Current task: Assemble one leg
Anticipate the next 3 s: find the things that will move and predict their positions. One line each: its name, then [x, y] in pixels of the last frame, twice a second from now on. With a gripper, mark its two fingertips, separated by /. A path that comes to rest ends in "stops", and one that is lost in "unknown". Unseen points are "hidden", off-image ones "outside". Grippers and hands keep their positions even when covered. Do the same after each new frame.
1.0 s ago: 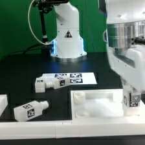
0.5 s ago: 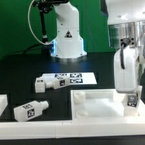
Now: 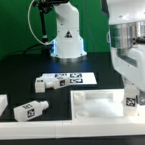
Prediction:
gripper: [132, 94]/[140, 102] [124, 94]/outside [122, 96]/[144, 100] [127, 96]/[137, 100] [132, 96]/[134, 101] [132, 96]/[131, 100] [133, 85]/[135, 94]

